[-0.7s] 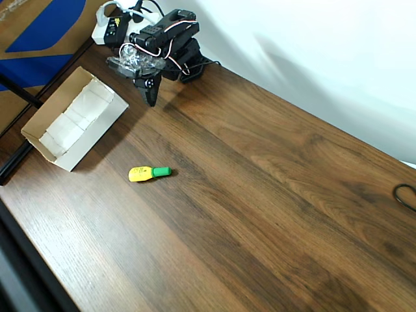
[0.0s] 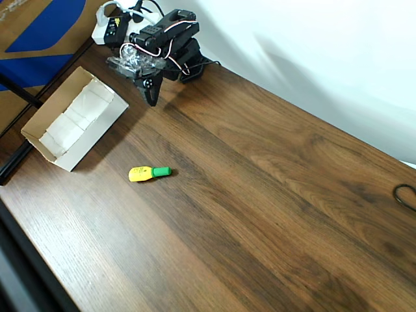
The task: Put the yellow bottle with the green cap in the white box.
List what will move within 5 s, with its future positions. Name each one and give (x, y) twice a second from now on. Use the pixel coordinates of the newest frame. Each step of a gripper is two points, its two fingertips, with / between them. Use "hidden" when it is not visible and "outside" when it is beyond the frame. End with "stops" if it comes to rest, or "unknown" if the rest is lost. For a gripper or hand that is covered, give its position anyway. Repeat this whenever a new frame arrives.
gripper: (128, 114)/(128, 114) (120, 105)/(121, 105) (113, 111)/(113, 111) (118, 138)/(125, 135) (122, 162)/(129, 156) (122, 181)/(128, 175) (109, 197)/(116, 192) (108, 197)/(117, 189) (124, 200)/(132, 186) (137, 201)/(143, 186) (136, 201)/(140, 192)

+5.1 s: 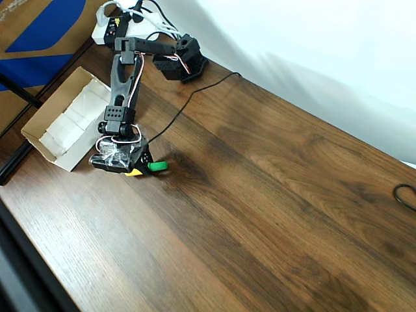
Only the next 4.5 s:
yellow bottle with green cap: (144, 168) (138, 164) (108, 142) (78, 121) (64, 106) (68, 121) (72, 133) stops
gripper: (136, 201)/(138, 196) (126, 197)/(129, 192) (79, 167)/(85, 165) (37, 140)/(44, 140) (18, 102)/(25, 104) (23, 115)/(38, 117) (58, 130)/(58, 130) (101, 120)/(101, 120) (115, 118)/(115, 118) (131, 116)/(131, 116)

